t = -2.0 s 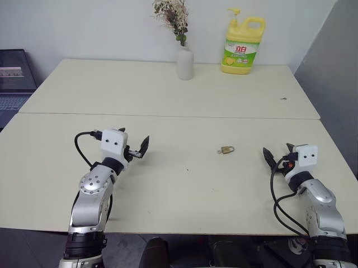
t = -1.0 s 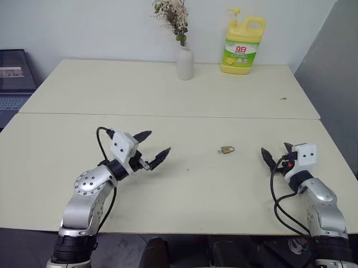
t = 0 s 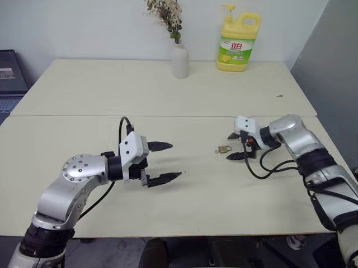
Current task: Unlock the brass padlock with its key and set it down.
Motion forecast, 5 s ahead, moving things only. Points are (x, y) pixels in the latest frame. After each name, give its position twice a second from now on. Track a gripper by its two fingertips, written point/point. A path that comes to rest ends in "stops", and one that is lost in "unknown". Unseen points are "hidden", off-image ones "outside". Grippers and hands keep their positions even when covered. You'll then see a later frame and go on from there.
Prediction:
brass padlock: (224, 149) (225, 149) (225, 149) (223, 157) (220, 165) (216, 167) (211, 157) (209, 139) (203, 133) stops
small silver key: (217, 151) (218, 151) (218, 151) (215, 158) (212, 164) (208, 166) (203, 157) (200, 139) (195, 132) stops
left gripper: (173, 146)/(182, 173) (172, 148)/(182, 175) (172, 148)/(181, 175) (169, 149)/(178, 175) (166, 150)/(176, 175) (165, 151)/(174, 176) (166, 148)/(176, 172) (171, 136)/(181, 157) (184, 121)/(195, 138) (189, 126)/(195, 137) (193, 131)/(195, 135)
right gripper: (227, 138)/(226, 158) (223, 142)/(223, 157) (223, 143)/(224, 155) (220, 152)/(220, 162) (217, 160)/(216, 169) (214, 163)/(212, 171) (209, 152)/(208, 161) (207, 133)/(206, 142) (202, 127)/(200, 136) stops

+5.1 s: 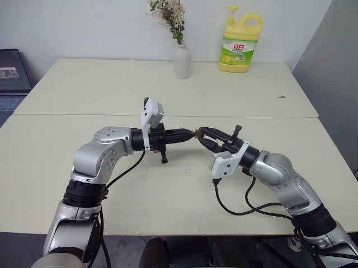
left gripper: (194, 132)/(195, 135) (195, 132)/(195, 134) (196, 130)/(196, 132) (197, 128)/(198, 131) (191, 123)/(197, 132) (193, 124)/(199, 136) (197, 127)/(201, 135) (201, 131)/(203, 135) (201, 131)/(203, 135) (200, 133)/(200, 137) (201, 137)/(201, 140)
right gripper: (199, 128)/(198, 138) (200, 127)/(198, 137) (200, 126)/(198, 136) (202, 125)/(200, 135) (201, 125)/(200, 135) (201, 126)/(199, 136) (200, 127)/(198, 138) (199, 128)/(197, 140) (198, 129)/(197, 141) (223, 135)/(218, 156) (212, 138)/(209, 146)

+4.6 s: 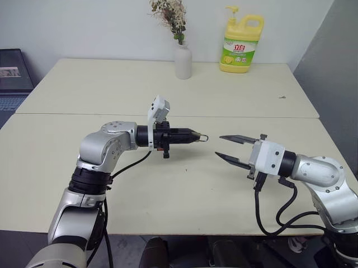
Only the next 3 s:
brass padlock: (200, 137) (201, 140) (201, 143) (200, 146) (198, 148) (198, 156) (197, 163)
left gripper: (201, 134)/(200, 137) (202, 137)/(201, 141) (202, 140)/(201, 144) (203, 141)/(202, 146) (201, 142)/(200, 147) (201, 152)/(199, 155) (199, 158)/(201, 162)
right gripper: (219, 137)/(215, 152) (210, 138)/(208, 145) (206, 141)/(204, 143) (206, 146)/(205, 149) (216, 153)/(215, 158) (221, 151)/(216, 178) (218, 155)/(214, 187)

